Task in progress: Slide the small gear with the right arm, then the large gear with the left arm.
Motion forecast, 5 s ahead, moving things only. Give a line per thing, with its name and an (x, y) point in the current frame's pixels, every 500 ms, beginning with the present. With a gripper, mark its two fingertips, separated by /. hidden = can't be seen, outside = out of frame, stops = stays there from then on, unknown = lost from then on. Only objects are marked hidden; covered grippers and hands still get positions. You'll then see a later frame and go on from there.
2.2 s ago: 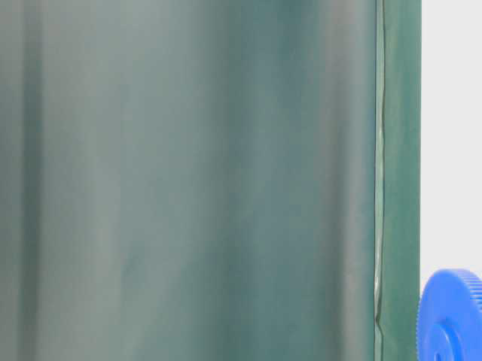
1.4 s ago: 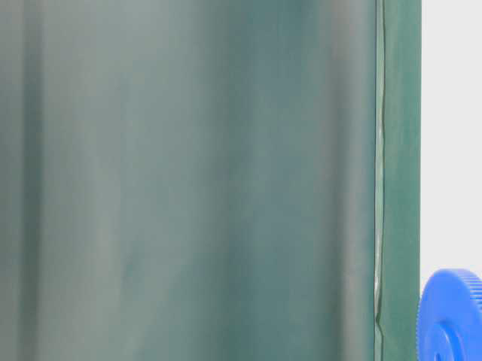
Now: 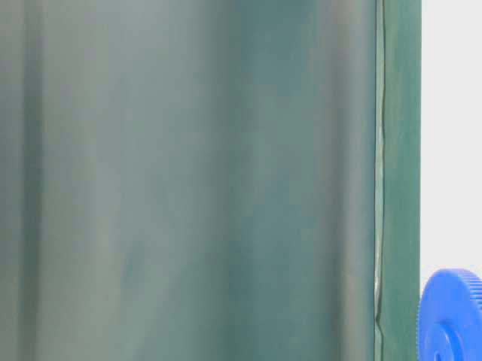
small blue gear: hidden hidden hidden hidden (459, 29) (460, 113) (457, 256) (456, 268) (457, 261) (460, 159) (462, 43)
large blue gear: (451, 322) (451, 322) (451, 322) (451, 322) (451, 322) (451, 326) (450, 347) stops
right gripper: outside outside outside outside outside (447, 119)/(449, 111) (437, 262)/(440, 253) (436, 274)/(439, 265) (438, 266)/(441, 258) (445, 164)/(448, 157) (452, 26)/(455, 17)

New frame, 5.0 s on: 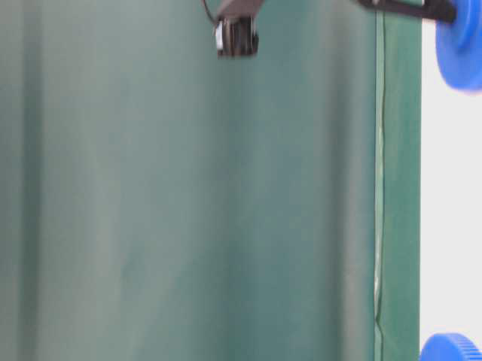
small blue gear: (462, 39) (459, 6) hidden hidden hidden hidden hidden hidden hidden hidden hidden

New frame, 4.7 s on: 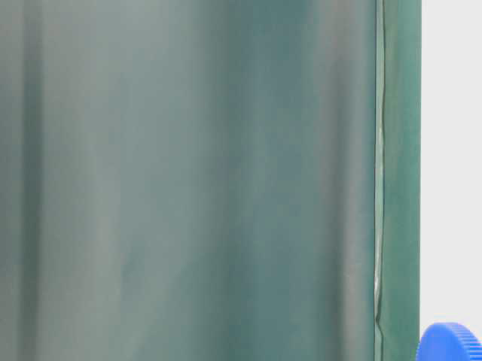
large blue gear: (449, 345) (448, 342) (450, 280) (454, 142) (457, 57) (458, 44) (459, 50) (460, 118) (462, 250) (461, 323) (454, 342)
left gripper: outside outside (429, 262)/(433, 268) (434, 138)/(439, 143) (438, 23)/(444, 27) (439, 2)/(445, 6) (440, 10)/(446, 15) (448, 112)/(453, 117) (454, 238)/(459, 245) outside outside

